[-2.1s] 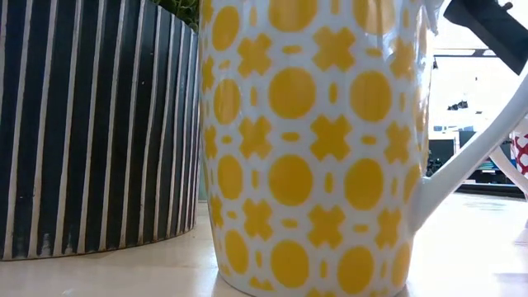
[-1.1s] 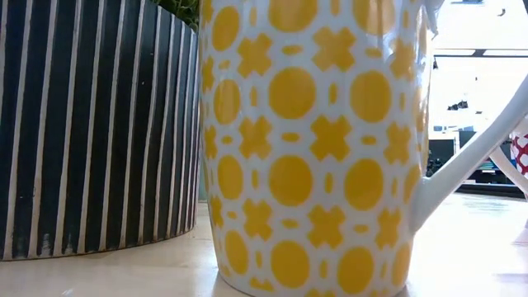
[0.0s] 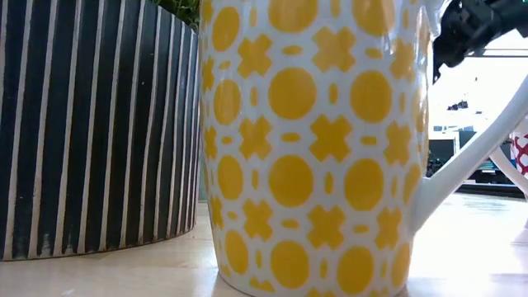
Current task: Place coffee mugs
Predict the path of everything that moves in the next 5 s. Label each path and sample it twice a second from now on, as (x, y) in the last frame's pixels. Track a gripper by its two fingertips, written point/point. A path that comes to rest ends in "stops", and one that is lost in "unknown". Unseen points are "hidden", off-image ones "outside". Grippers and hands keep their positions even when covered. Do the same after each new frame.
robot's left gripper: (136, 22)/(130, 16) (136, 22)/(130, 16) (168, 23)/(168, 19) (177, 20)/(179, 19) (185, 20)/(187, 15) (204, 51)/(206, 46) (203, 87)/(203, 82) (197, 119)/(197, 115) (198, 142)/(197, 140) (200, 143)/(200, 141) (201, 141)/(201, 141)
robot's right gripper: (393, 70)/(389, 80) (383, 83)/(379, 93) (382, 90)/(378, 99) (380, 94)/(377, 101) (383, 100)/(379, 106) (387, 110)/(383, 115) (392, 117)/(388, 122) (392, 118)/(389, 123) (396, 124)/(393, 128) stops

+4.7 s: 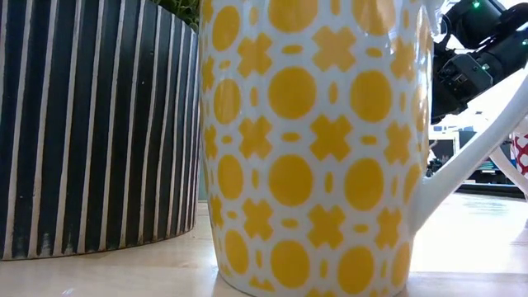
robot's left gripper: (201, 143)/(200, 142) (206, 133)/(206, 132) (206, 94)/(207, 94) (174, 105)/(175, 105) (158, 111)/(158, 111) (152, 116)/(153, 116) (158, 116)/(159, 116) stops

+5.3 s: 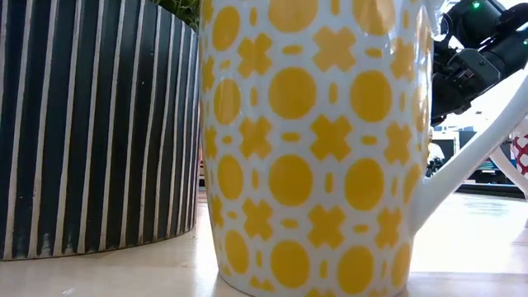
robot's left gripper: (153, 113)/(158, 115) (153, 113)/(158, 115) (153, 94)/(158, 95) (147, 82)/(152, 79) (106, 62)/(108, 58) (86, 94)/(83, 90) (135, 114)/(132, 109) (157, 109)/(156, 105) stops
robot's right gripper: (401, 124)/(396, 129) (401, 124)/(396, 129) (405, 128)/(400, 134) (404, 128)/(400, 133) (405, 128)/(400, 134) (403, 127)/(399, 133) (375, 80)/(371, 88) (364, 47)/(364, 53) (346, 86)/(343, 94) (342, 105)/(338, 115) (334, 131)/(332, 136)

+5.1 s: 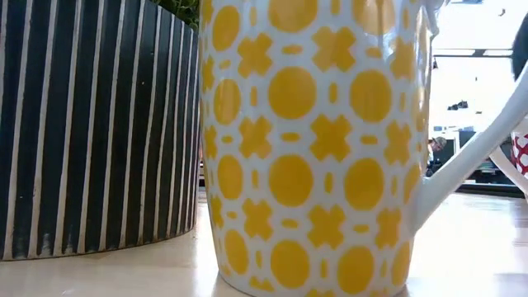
robot's left gripper: (156, 110)/(155, 106) (154, 113)/(153, 109) (154, 113)/(153, 110) (153, 115)/(152, 111) (152, 115)/(151, 112) (151, 116)/(150, 113) (151, 117)/(149, 114) (151, 117)/(149, 114) stops
robot's right gripper: (332, 135)/(331, 140) (327, 142)/(328, 146) (326, 161)/(326, 162) (296, 96)/(296, 96) (270, 47)/(270, 47) (262, 25)/(262, 25) (239, 45)/(239, 45) (250, 72)/(250, 72) (255, 75)/(255, 75) (260, 76)/(260, 76) (259, 100)/(259, 100)

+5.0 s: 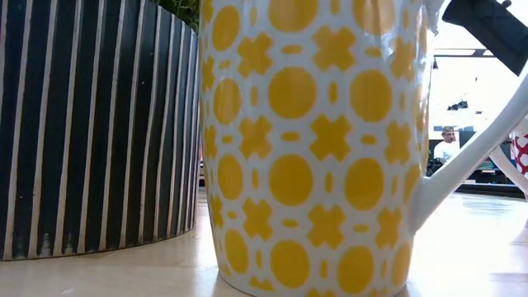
robot's right gripper: (259, 100)/(259, 100) (257, 119)/(257, 119) (261, 125)/(261, 125) (262, 126)/(262, 126) (263, 128)/(263, 128) (265, 141)/(265, 141) (270, 142)/(270, 142) (277, 137)/(277, 137) (282, 136)/(282, 136) stops

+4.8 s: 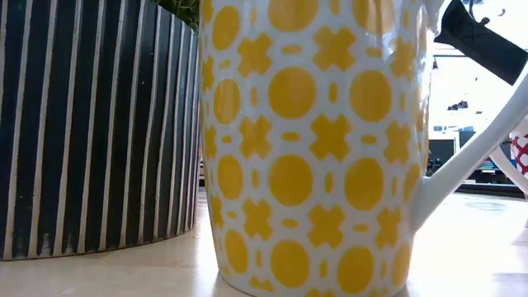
robot's left gripper: (148, 120)/(147, 117) (148, 120)/(147, 117) (148, 120)/(147, 117) (148, 120)/(147, 117) (148, 120)/(147, 117) (148, 120)/(147, 117) (148, 120)/(147, 117) (152, 116)/(150, 112) (162, 101)/(161, 95) (167, 93)/(166, 86) (170, 85)/(170, 77)
robot's right gripper: (284, 137)/(284, 137) (283, 140)/(283, 140) (285, 141)/(285, 141) (283, 141)/(284, 141) (283, 136)/(285, 137) (281, 127)/(283, 128) (289, 87)/(292, 89) (366, 12)/(364, 19) (459, 59)/(451, 66) (455, 25)/(447, 35) (422, 64)/(416, 75)

